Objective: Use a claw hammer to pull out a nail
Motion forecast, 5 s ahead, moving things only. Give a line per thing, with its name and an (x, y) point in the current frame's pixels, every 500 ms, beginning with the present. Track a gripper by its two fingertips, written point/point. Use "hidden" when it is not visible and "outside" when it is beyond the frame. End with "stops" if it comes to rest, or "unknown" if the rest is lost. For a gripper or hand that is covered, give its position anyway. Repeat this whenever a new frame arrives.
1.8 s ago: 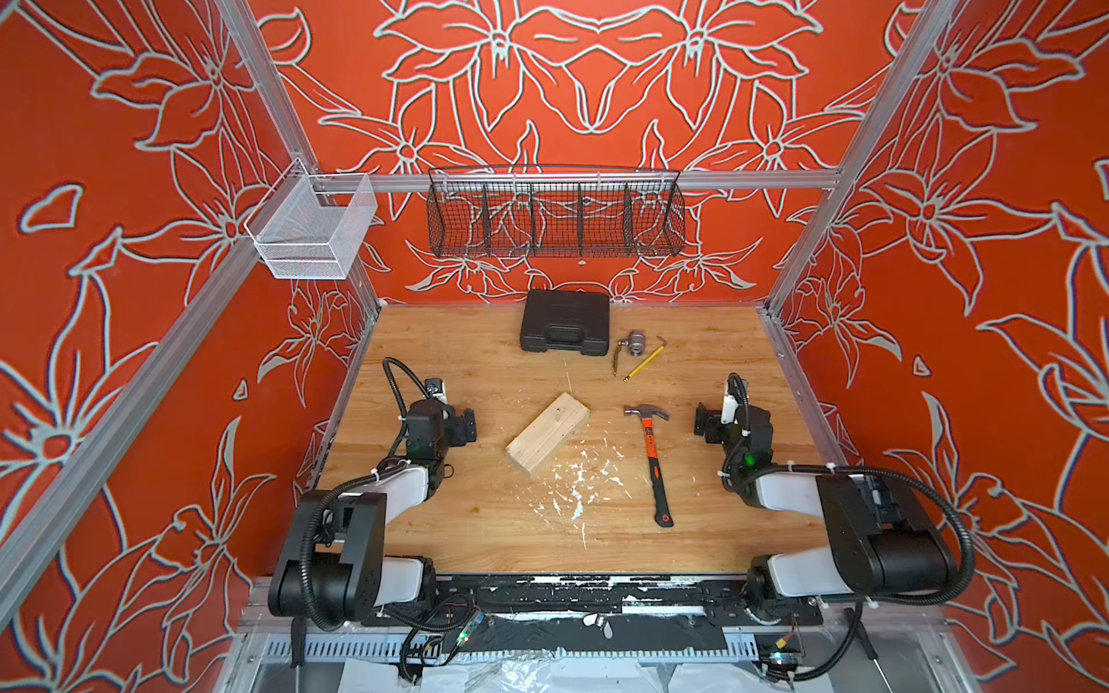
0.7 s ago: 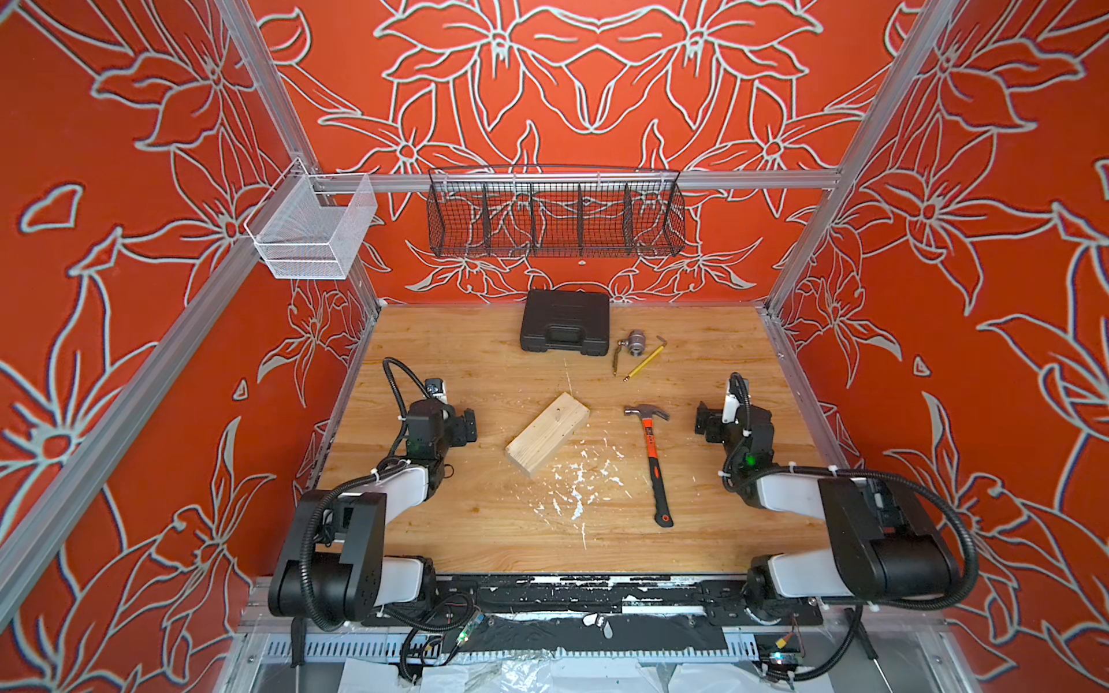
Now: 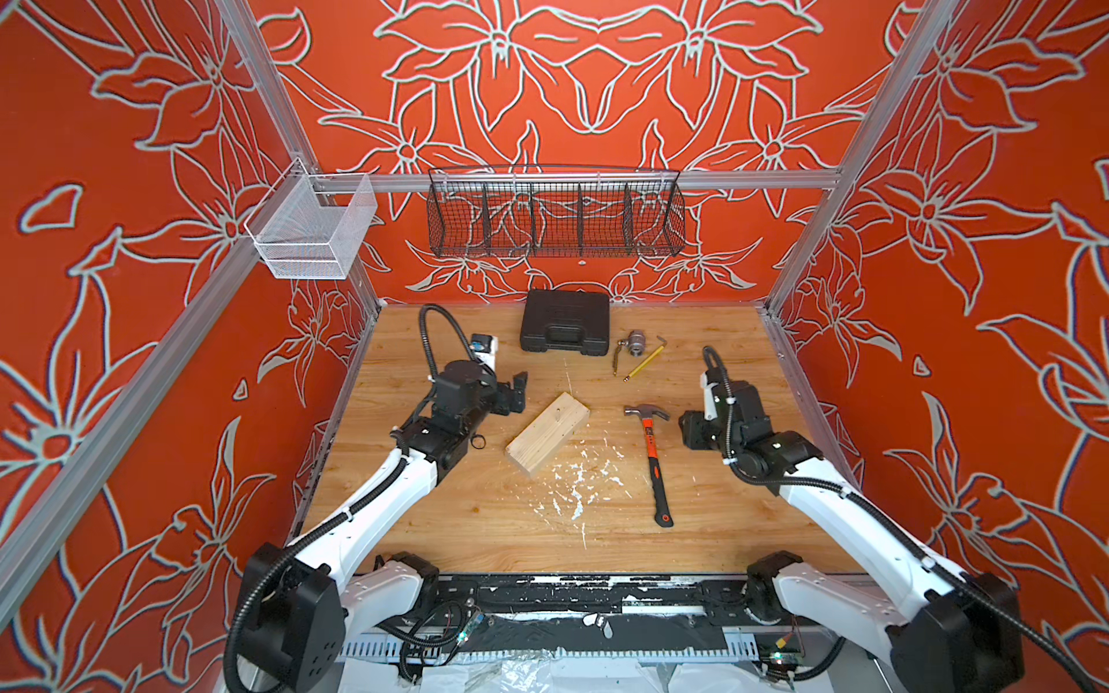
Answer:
claw hammer with orange and black handle: (653, 461) (653, 461) (653, 461) (651, 448) (650, 439) (651, 435) (649, 432) (649, 433) (650, 437) (656, 454) (671, 399)
robot's left gripper: (482, 368)/(524, 374) (548, 382)/(587, 403) (546, 382)/(584, 404) (546, 382)/(583, 406) (582, 394)/(601, 428) (619, 437)/(629, 470) (622, 432)/(633, 457) (626, 428)/(634, 446) (630, 433)/(634, 442) (629, 447)/(631, 454) (632, 393)/(636, 398)
robot's right gripper: (681, 417)/(703, 418) (656, 473)/(675, 473) (649, 481)/(663, 481) (652, 474)/(662, 473) (658, 446)/(668, 444) (656, 444)/(665, 441) (653, 440)/(662, 438) (654, 437)/(663, 435) (656, 439)/(665, 437) (649, 416)/(659, 416) (713, 367)/(740, 378)

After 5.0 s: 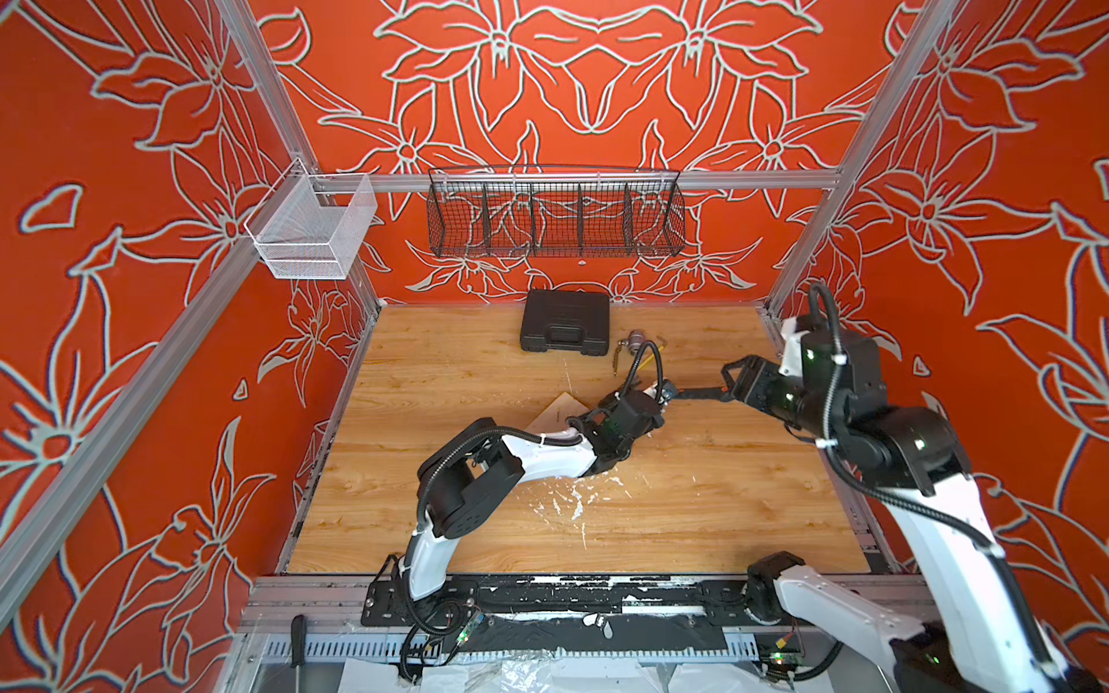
claw hammer with orange and black handle: (672, 395) (671, 379) (669, 379) (669, 384) (666, 386) (660, 388) (648, 393) (632, 389) (622, 390) stops
robot's left gripper: (633, 390)/(637, 395) (630, 380)/(635, 383) (635, 386)/(640, 390) (637, 391)/(643, 394) (635, 393)/(640, 396) (613, 402)/(638, 416) (596, 411)/(627, 431) (576, 410)/(600, 435) (571, 398)/(589, 420) (512, 395)/(540, 400) (479, 473)/(514, 456)
robot's right gripper: (717, 370)/(744, 383) (712, 376)/(730, 395) (713, 358)/(727, 377) (710, 363)/(714, 369) (703, 359)/(709, 365) (683, 364)/(690, 368) (670, 356)/(678, 358) (634, 350)/(640, 347) (621, 357)/(625, 351) (612, 369)/(615, 361) (611, 359)/(614, 352)

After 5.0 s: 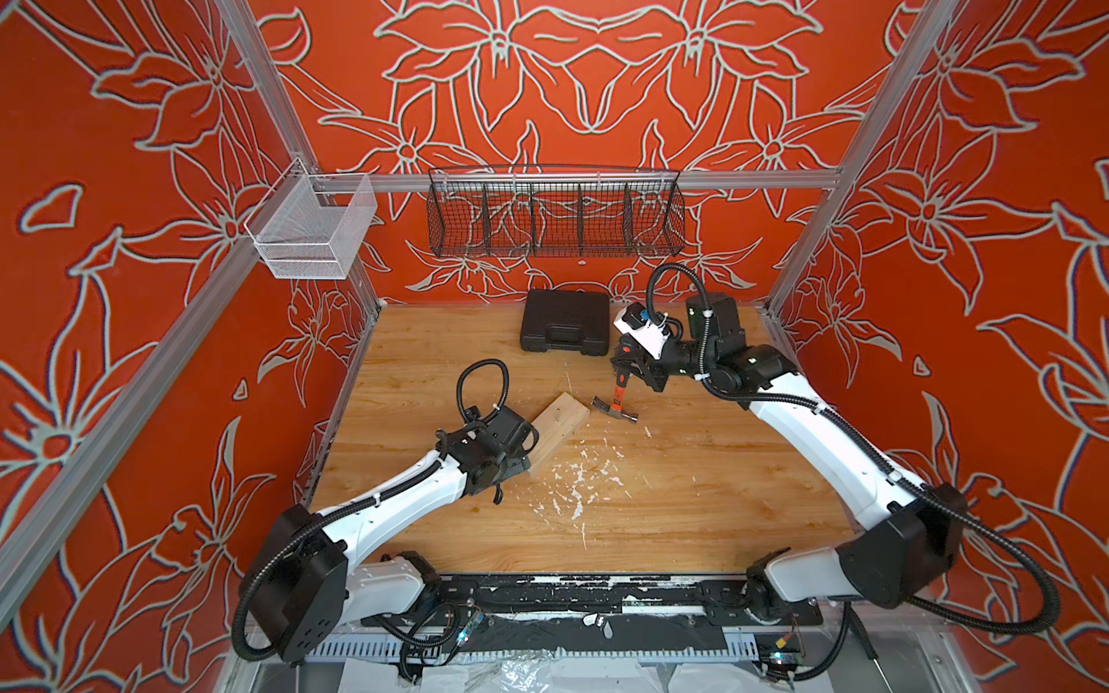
claw hammer with orange and black handle: (619, 386) (619, 389) (620, 392) (620, 393) (620, 393) (616, 395) (605, 394) (596, 391) (588, 387) (581, 386) (576, 385)
robot's left gripper: (481, 473)/(516, 456) (504, 461)/(536, 444) (511, 422)/(540, 409) (511, 436)/(552, 436) (503, 461)/(544, 470) (478, 453)/(518, 459) (474, 426)/(514, 425) (476, 400)/(517, 397) (481, 395)/(521, 392) (479, 405)/(517, 403) (479, 414)/(517, 412)
robot's right gripper: (611, 359)/(615, 352) (614, 368)/(618, 361) (615, 365)/(619, 358) (615, 366)/(619, 359) (615, 366)/(619, 359) (612, 369)/(616, 362) (592, 362)/(595, 355) (586, 361)/(588, 354) (576, 361)/(578, 355) (563, 362)/(565, 356) (556, 359)/(558, 353)

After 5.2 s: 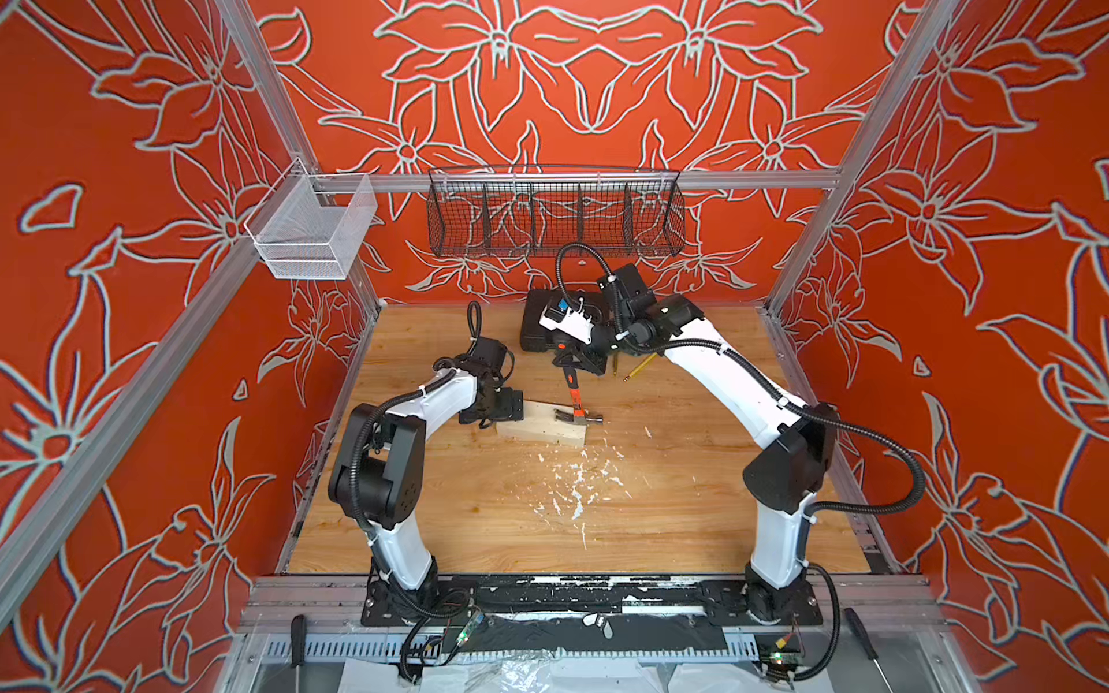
robot's right gripper: (555, 361)/(556, 354) (551, 359)/(553, 352) (552, 357)/(555, 351) (551, 357)/(554, 350) (554, 359)/(556, 353) (560, 363)/(563, 356) (564, 363)/(567, 356) (568, 361)/(571, 354) (575, 364)/(577, 357) (582, 368)/(585, 361) (588, 369)/(592, 362)

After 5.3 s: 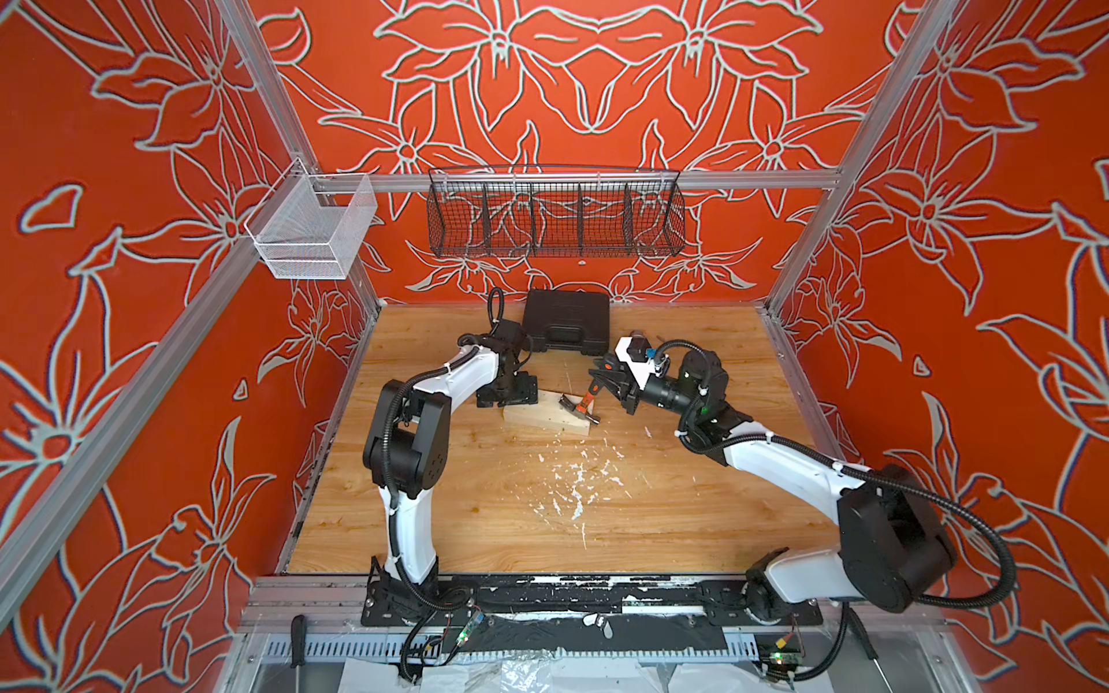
claw hammer with orange and black handle: (591, 392) (598, 395) (603, 397) (611, 403) (619, 406) (626, 409) (636, 412) (645, 415) (648, 415) (646, 406) (644, 392)
wooden block: (548, 411) (551, 411) (554, 411) (564, 413) (571, 417) stops
small metal nail: (563, 400) (568, 400) (572, 400) (582, 404) (588, 408) (593, 412) (600, 412) (609, 410) (613, 409) (612, 401) (609, 387)
robot's left gripper: (495, 410)/(531, 407) (503, 408)/(537, 405) (510, 412)/(540, 405) (520, 417)/(549, 408) (524, 422)/(552, 411) (527, 429)/(554, 416) (528, 429)/(553, 416) (528, 429)/(553, 415) (528, 430)/(553, 416) (527, 429)/(553, 415) (519, 427)/(546, 413)
robot's right gripper: (591, 369)/(594, 362) (597, 370)/(601, 363) (604, 373)/(608, 366) (618, 376)/(623, 370) (627, 378)/(632, 372) (636, 380)/(641, 375) (653, 385)/(658, 380) (668, 387)/(673, 383) (670, 384)/(676, 381) (668, 375)/(674, 371) (668, 355)/(674, 352)

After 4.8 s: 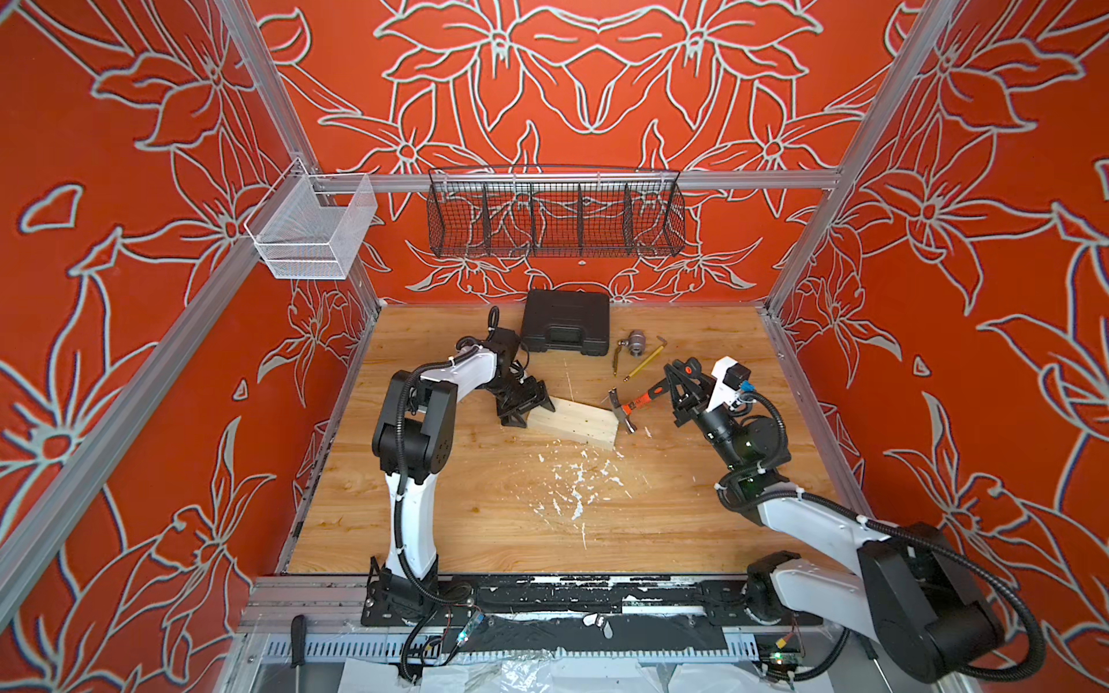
claw hammer with orange and black handle: (645, 398) (642, 383) (636, 374) (630, 375) (629, 375) (629, 374) (629, 372) (629, 372) (629, 372) (631, 375) (636, 383)
robot's left gripper: (525, 428)/(551, 414) (512, 424)/(541, 412) (501, 419)/(534, 414) (511, 375)/(539, 383) (564, 378)/(576, 396) (579, 388)/(587, 404) (584, 379)/(592, 394) (592, 384)/(596, 392) (596, 388)/(597, 388) stops
robot's right gripper: (666, 365)/(672, 362) (665, 347)/(671, 344) (655, 336)/(660, 332) (646, 334)/(651, 329) (645, 333)/(649, 328) (645, 331)/(649, 326) (644, 330)/(648, 326) (645, 329)/(649, 325) (650, 331)/(654, 326) stops

